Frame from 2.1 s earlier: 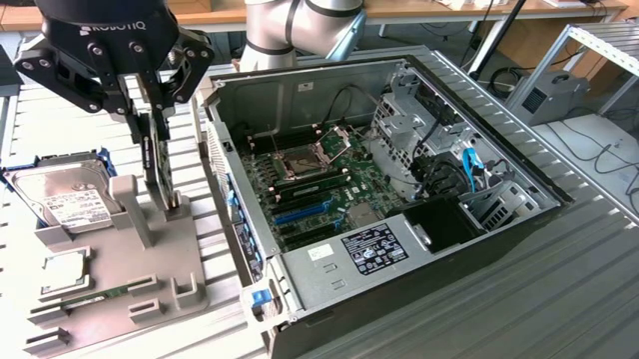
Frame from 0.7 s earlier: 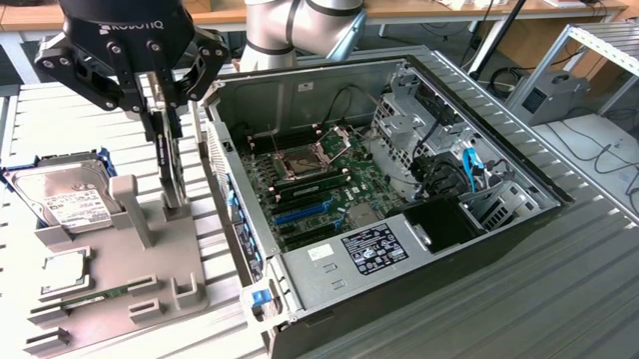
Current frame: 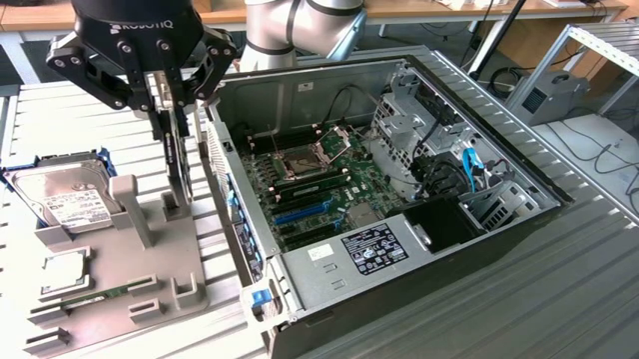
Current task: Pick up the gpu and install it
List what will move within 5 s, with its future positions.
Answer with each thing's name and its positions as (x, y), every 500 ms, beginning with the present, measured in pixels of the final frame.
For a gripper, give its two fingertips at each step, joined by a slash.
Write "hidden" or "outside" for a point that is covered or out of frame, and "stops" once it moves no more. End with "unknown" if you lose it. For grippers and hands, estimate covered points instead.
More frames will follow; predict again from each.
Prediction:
graphics card: (176, 152) (179, 151) (183, 150) (187, 150) (190, 149) (194, 148) (198, 148) (202, 147) (206, 146) (209, 146) (212, 145)
gripper: (181, 132)/(164, 135) (185, 132)/(168, 134) (189, 131)/(172, 133) (194, 130)/(177, 133) (197, 130)/(180, 132) (200, 129)/(183, 131) (204, 128)/(187, 131) (208, 128)/(191, 130) (212, 127)/(195, 129) (214, 126)/(198, 129) (217, 126)/(201, 128)

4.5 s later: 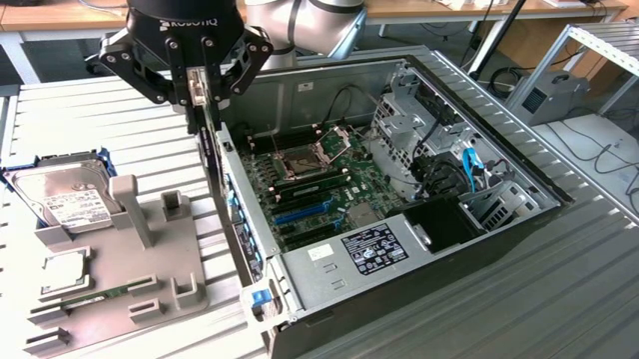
graphics card: (209, 146) (212, 145) (215, 144) (218, 143) (222, 143) (226, 142) (231, 141) (237, 141) (240, 140) (245, 139) (250, 139)
gripper: (214, 126)/(198, 129) (217, 126)/(201, 128) (220, 125)/(204, 128) (223, 125)/(207, 127) (227, 124)/(211, 126) (230, 123)/(214, 126) (234, 123)/(218, 125) (239, 122)/(223, 124) (243, 121)/(228, 123) (247, 120)/(232, 123) (252, 120)/(236, 122)

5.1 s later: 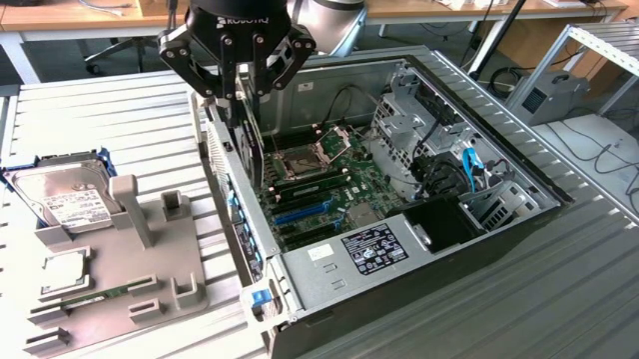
graphics card: (251, 139) (253, 139) (255, 139) (257, 140) (260, 141) (261, 142) (263, 144) (263, 146) (264, 148) stops
gripper: (252, 120)/(237, 122) (254, 120)/(239, 122) (257, 120)/(242, 122) (258, 120)/(244, 122) (260, 122)/(245, 124) (262, 123)/(247, 125) (263, 124)/(249, 127) (264, 126)/(250, 128) (265, 128)/(251, 130) stops

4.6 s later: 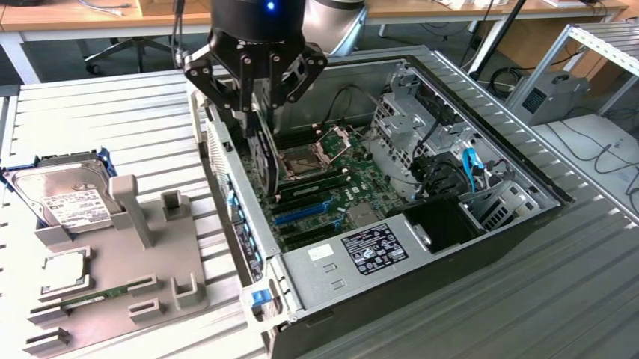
graphics card: (266, 150) (266, 151) (267, 152) (268, 154) (269, 154) (271, 154) (273, 155) (280, 153) (288, 152) (294, 152) (296, 152)
gripper: (266, 130)/(252, 132) (267, 131)/(253, 133) (267, 132)/(254, 134) (268, 133)/(254, 135) (269, 134)/(255, 137) (270, 136)/(256, 138) (273, 136)/(260, 138) (281, 134)/(268, 136) (288, 133)/(275, 135) (292, 133)/(280, 135) (294, 133)/(282, 135)

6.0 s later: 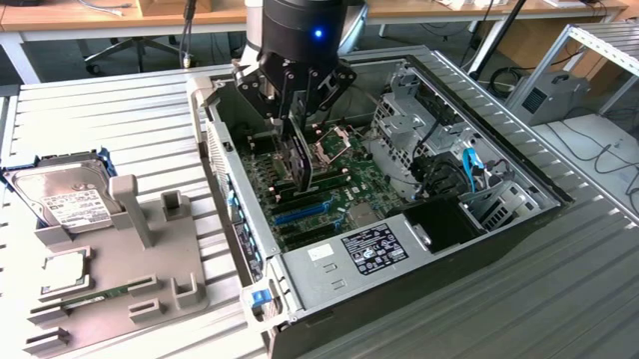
graphics card: (299, 152) (301, 152) (304, 152) (307, 153) (309, 153) (311, 153) (313, 153) (316, 153) (320, 152) (324, 152) (327, 152)
gripper: (297, 134)/(285, 136) (299, 134)/(287, 136) (301, 134)/(290, 136) (304, 134)/(292, 136) (306, 135)/(294, 137) (308, 135)/(296, 137) (311, 135)/(299, 137) (313, 135)/(302, 137) (316, 135)/(305, 137) (320, 135)/(309, 137) (324, 135)/(313, 137)

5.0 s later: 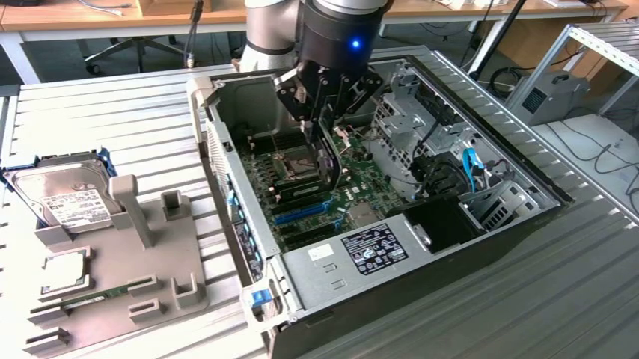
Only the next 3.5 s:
graphics card: (327, 152) (332, 151) (337, 151) (342, 150) stops
gripper: (324, 135)/(313, 137) (329, 134)/(318, 136) (334, 133)/(323, 135) (339, 132)/(328, 134) stops

